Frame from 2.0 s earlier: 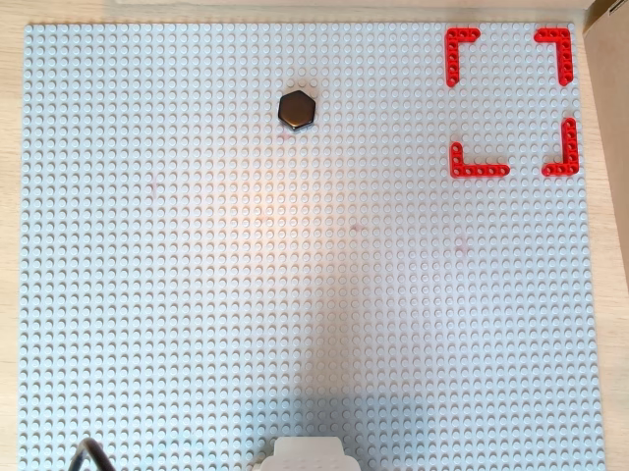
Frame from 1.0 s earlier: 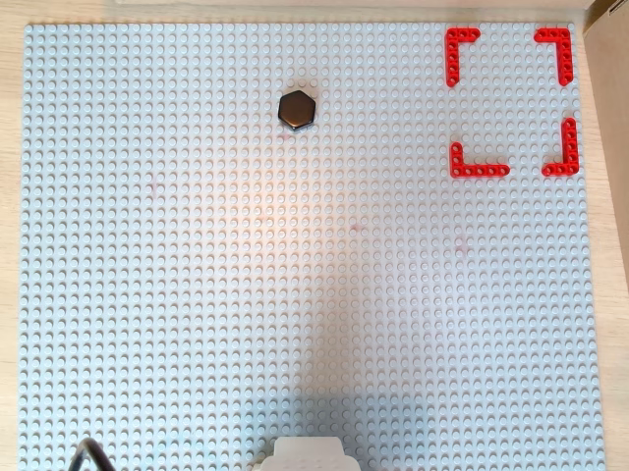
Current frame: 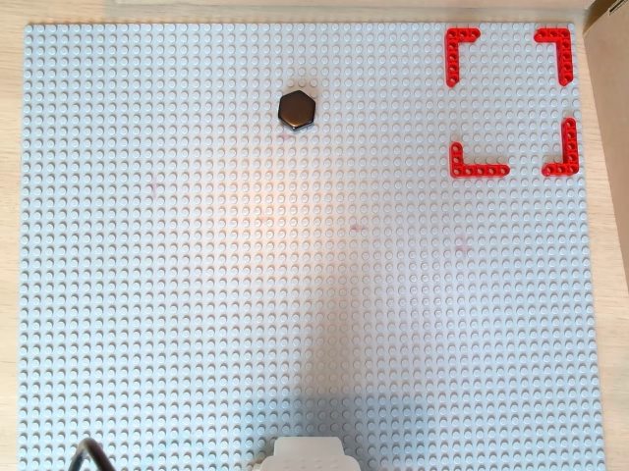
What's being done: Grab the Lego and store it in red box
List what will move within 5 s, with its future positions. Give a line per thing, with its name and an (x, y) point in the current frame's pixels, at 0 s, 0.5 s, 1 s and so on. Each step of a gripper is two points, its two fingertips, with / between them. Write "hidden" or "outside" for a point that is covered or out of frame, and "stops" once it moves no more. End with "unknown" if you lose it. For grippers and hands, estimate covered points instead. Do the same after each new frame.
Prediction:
white robot gripper: outside outside outside (180, 347)/(210, 340) (207, 180)/(231, 175) (278, 110)/(299, 109) (261, 100)/(291, 97) (268, 105)/(307, 104) (287, 112)/(333, 112) (306, 118)/(360, 120) (280, 122)/(337, 120)

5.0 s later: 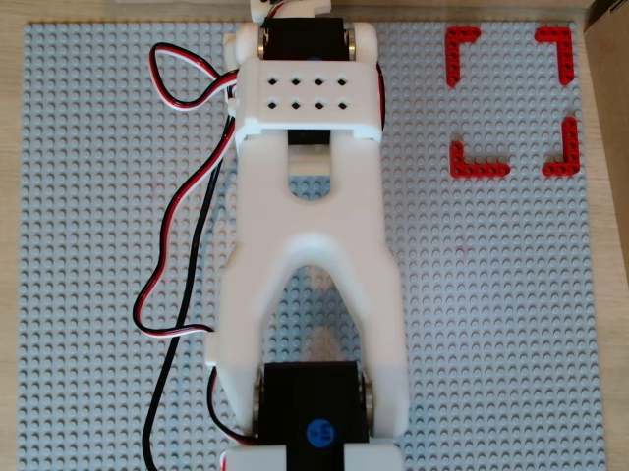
white robot gripper: (280, 122)/(337, 120) (269, 112)/(326, 109) (267, 116)/(318, 112) (276, 109)/(316, 106) (303, 83)/(348, 84) (477, 105)/(518, 120) (494, 124)/(532, 138) (508, 124)/(546, 137) (505, 115)/(555, 133) (503, 107)/(560, 127) (428, 194)/(471, 208)

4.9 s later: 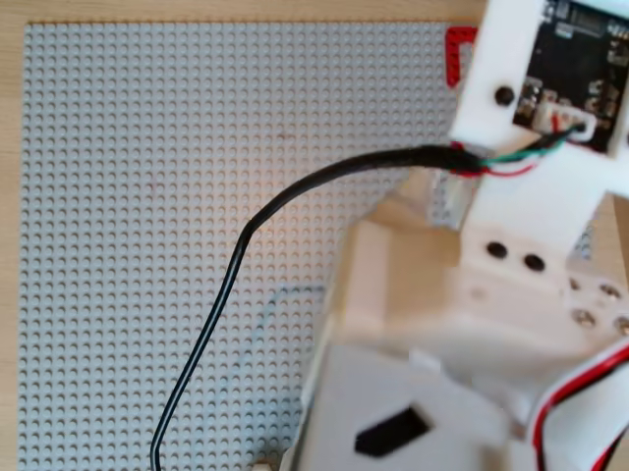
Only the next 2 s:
white robot gripper: (440, 143)/(487, 157) (377, 398)/(403, 413) outside outside outside

